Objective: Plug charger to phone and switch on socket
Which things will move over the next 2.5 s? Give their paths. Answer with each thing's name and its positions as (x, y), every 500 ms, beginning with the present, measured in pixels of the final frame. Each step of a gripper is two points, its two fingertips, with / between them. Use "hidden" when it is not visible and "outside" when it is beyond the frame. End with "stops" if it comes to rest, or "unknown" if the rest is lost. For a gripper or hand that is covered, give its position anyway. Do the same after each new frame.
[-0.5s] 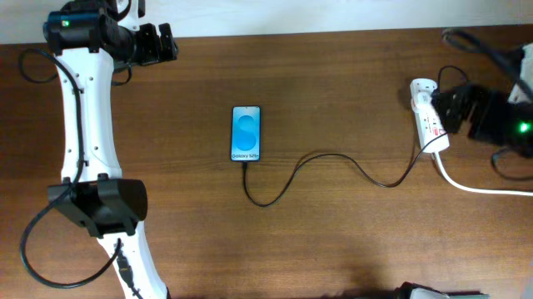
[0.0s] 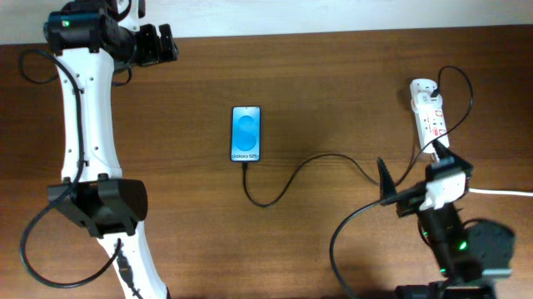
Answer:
robot's left gripper: (138, 62)/(177, 51) (138, 62)/(177, 51) (131, 75)/(173, 70) (148, 174)/(195, 185) (149, 186)/(194, 194) (149, 186)/(194, 194)
robot's right gripper: (379, 160)/(430, 143) (361, 187)/(404, 173) stops

